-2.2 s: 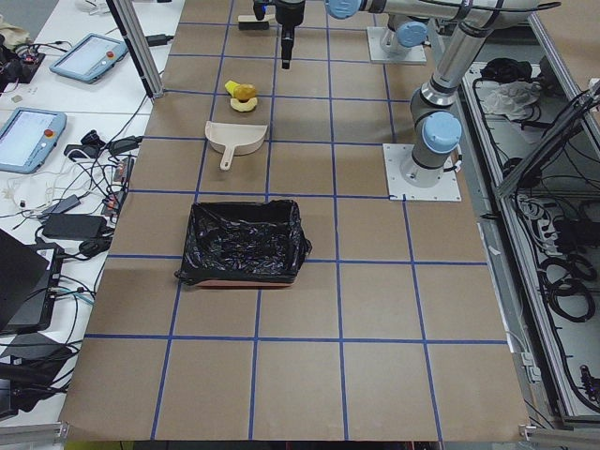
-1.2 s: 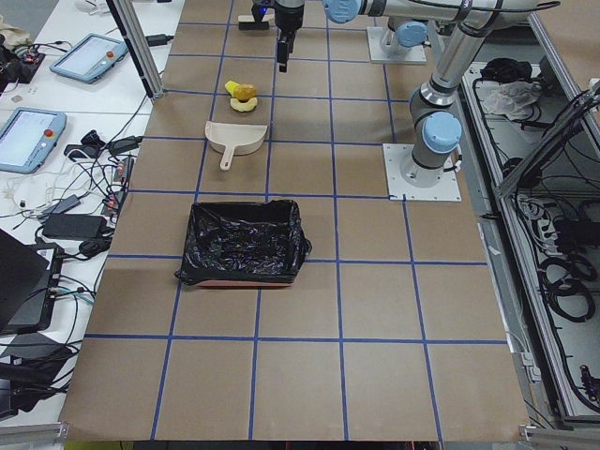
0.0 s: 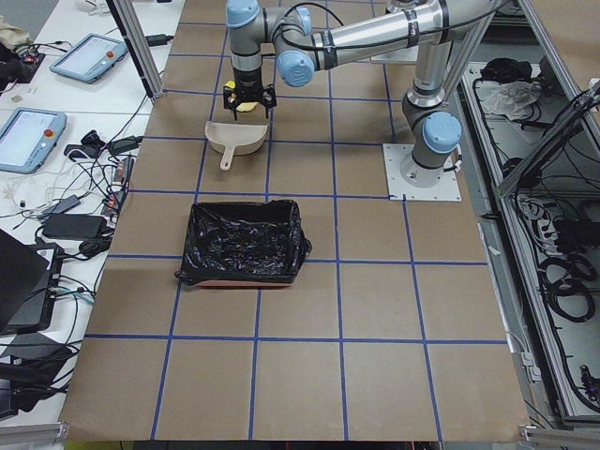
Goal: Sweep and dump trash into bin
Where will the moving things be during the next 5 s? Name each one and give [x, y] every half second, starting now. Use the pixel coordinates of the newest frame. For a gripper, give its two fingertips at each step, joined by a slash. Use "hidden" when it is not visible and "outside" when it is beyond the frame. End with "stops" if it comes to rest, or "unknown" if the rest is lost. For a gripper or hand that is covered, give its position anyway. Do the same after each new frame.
hand brush with black bristles: [261, 20] [261, 20] [261, 20] [261, 20] [261, 20] [261, 20] [261, 20] [261, 20] [259, 22] [254, 28] [249, 34]
robot's left gripper: [238, 119]/[267, 117] [228, 136]/[255, 135] [221, 149]/[248, 148] [221, 156]/[246, 155] [219, 160]/[244, 159] [221, 161]/[244, 160] [224, 162]/[242, 161] [229, 160]/[238, 160] stops
robot's right gripper: outside [283, 1]/outside [284, 13]/[283, 2] [286, 19]/[285, 9] [285, 22]/[285, 13] [285, 22]/[284, 14] [284, 21]/[284, 15] [284, 21]/[283, 16] [283, 20]/[283, 17] [277, 19]/[277, 16] [272, 33]/[272, 30]

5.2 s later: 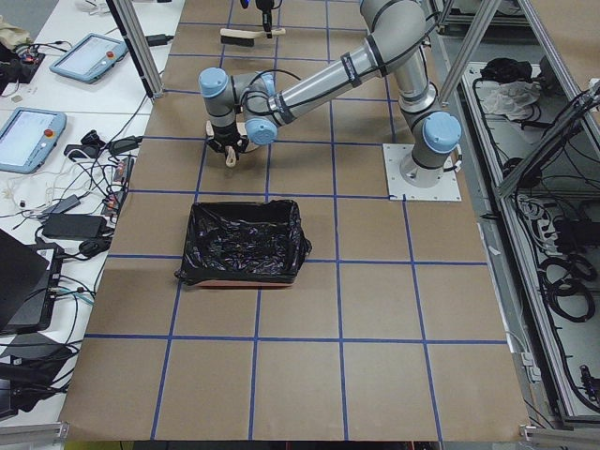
hand brush with black bristles: [247, 37] [245, 52] [244, 66] [246, 73] [248, 81] hidden hidden hidden hidden hidden [246, 50]
robot's right gripper: [270, 40]/[271, 37] [269, 55]/[270, 52] [269, 67]/[269, 64] [272, 77]/[273, 73] [276, 88]/[277, 84] [275, 101]/[276, 97] [274, 113]/[276, 110] [274, 119]/[276, 116] [273, 114]/[275, 111] [272, 97]/[274, 93] [271, 57]/[272, 53]

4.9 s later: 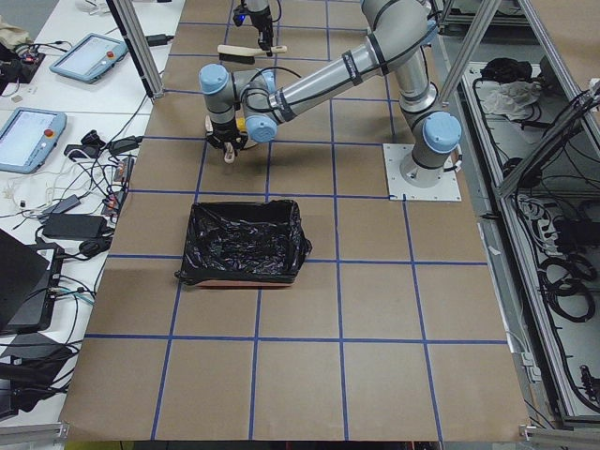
beige dustpan: [234, 133] [232, 131] [228, 131] [222, 134] [222, 150] [229, 175] [237, 200] [243, 218] [247, 232] [246, 243] [240, 250]
hand brush with black bristles: [246, 53] [248, 29] [250, 14] [250, 16] [249, 18] stops
orange-brown potato: [244, 121] [243, 120] [240, 120] [235, 124] [236, 138] [244, 163] [252, 188] [256, 204] [256, 216] [261, 225] [268, 230]
pale curved bread piece: [241, 131] [240, 130] [237, 131] [232, 135] [233, 151] [241, 177] [249, 203] [250, 221] [248, 235] [249, 243] [251, 245]
robot's left gripper: [227, 155]/[236, 155] [226, 152]/[235, 152] [225, 154]/[234, 154] [223, 163]/[233, 162] [221, 181]/[232, 180] [229, 220]/[241, 220] [227, 239]/[240, 239] [218, 252]/[230, 255] [212, 259]/[224, 263] [206, 264]/[218, 270] [195, 261]/[206, 268]
robot's right gripper: [271, 62]/[272, 58] [274, 28]/[275, 25] [274, 12]/[275, 9] [273, 15]/[273, 12] [273, 19]/[273, 16] [273, 21]/[273, 18] [273, 22]/[274, 19] [274, 22]/[274, 19] [275, 22]/[275, 19] [274, 22]/[275, 14] [274, 10]/outside

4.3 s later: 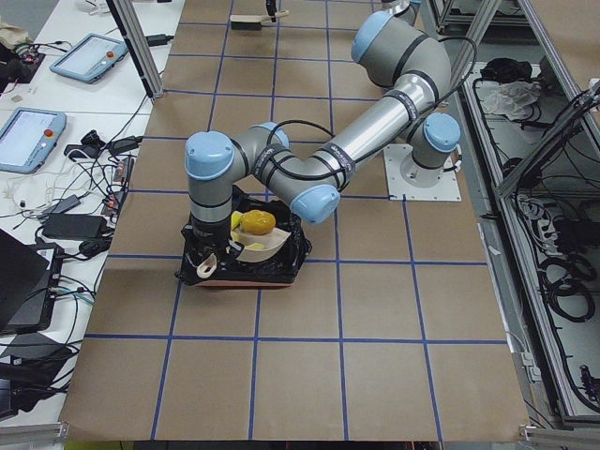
beige dustpan: [249, 240] [243, 247] [237, 254] [234, 251] [234, 239] [234, 226] [232, 190] [230, 154] [230, 137] [231, 135] [234, 138]
orange-brown potato: [257, 222] [264, 227] [272, 232] [276, 232] [277, 229] stops
yellow and green sponge: [235, 220] [240, 224] [244, 227] hidden hidden hidden hidden [261, 237] stops
pale curved bread piece: [247, 242] [250, 244] [253, 246] [259, 249] [268, 252] [277, 254] stops
robot's left gripper: [209, 262]/[221, 267] [202, 264]/[213, 270] [190, 260]/[199, 268] [187, 250]/[195, 258] [187, 242]/[195, 250] [191, 223]/[200, 230] [204, 194]/[215, 199] [211, 168]/[221, 170] [217, 155]/[227, 155] [218, 153]/[228, 154] [223, 156]/[232, 156]
robot's right gripper: [275, 22]/[275, 17] [274, 20]/[275, 9] outside outside outside outside outside stops

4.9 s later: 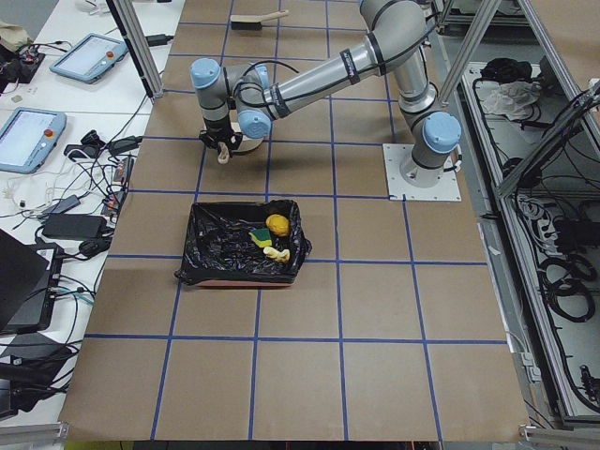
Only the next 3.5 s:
robot's left gripper: [222, 156]/[231, 156] [224, 156]/[233, 156] [223, 156]/[235, 156] [213, 148]/[232, 150] [209, 120]/[230, 120] [225, 86]/[246, 83] [243, 73]/[261, 61] [258, 73]/[266, 53]

